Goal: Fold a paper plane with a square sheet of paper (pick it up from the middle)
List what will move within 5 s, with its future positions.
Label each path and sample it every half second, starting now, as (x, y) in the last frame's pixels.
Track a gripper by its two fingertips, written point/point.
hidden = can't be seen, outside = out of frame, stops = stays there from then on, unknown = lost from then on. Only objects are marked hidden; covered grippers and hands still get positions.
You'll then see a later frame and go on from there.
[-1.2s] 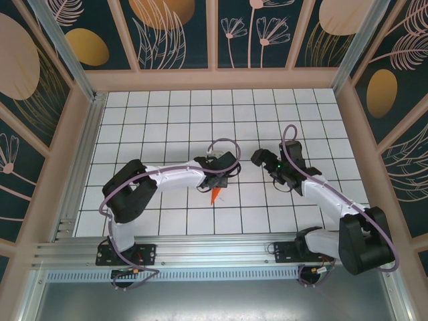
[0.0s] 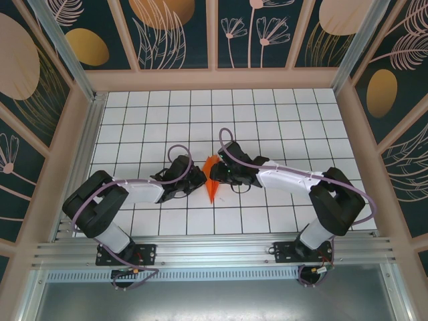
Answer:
orange paper plane: (212, 176) (211, 178) (211, 180) (211, 182) (210, 183) (210, 183) (210, 183) (223, 162) (235, 141) (239, 134) (239, 134)
robot's left gripper: (205, 178)/(205, 178) (205, 180)/(205, 179) (204, 182)/(204, 182) (202, 186)/(202, 186) (202, 186)/(203, 186) (203, 186)/(203, 186) (202, 186)/(202, 186) (191, 179)/(197, 171) (170, 173)/(182, 162) (167, 175)/(181, 164) (167, 176)/(182, 165)
robot's right gripper: (214, 174)/(223, 176) (213, 177)/(220, 178) (209, 183)/(218, 184) (207, 183)/(218, 185) (207, 187)/(216, 187) (207, 189)/(215, 190) (209, 189)/(214, 190) (215, 179)/(215, 179) (239, 140)/(240, 140) (239, 140)/(243, 140) (238, 142)/(243, 142)

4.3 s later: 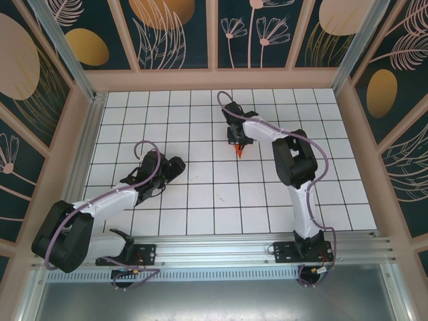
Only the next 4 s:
robot's left gripper: (167, 175)/(181, 164) (167, 176)/(181, 165) (167, 176)/(182, 165) (155, 155)/(173, 143) (115, 153)/(137, 139) (102, 159)/(126, 147) (106, 155)/(130, 148) (112, 147)/(136, 143) (110, 150)/(134, 144)
robot's right gripper: (239, 140)/(241, 140) (239, 140)/(243, 140) (238, 142)/(243, 142) (240, 105)/(258, 109) (306, 125)/(328, 139) (301, 149)/(323, 158) (293, 144)/(316, 149) stops

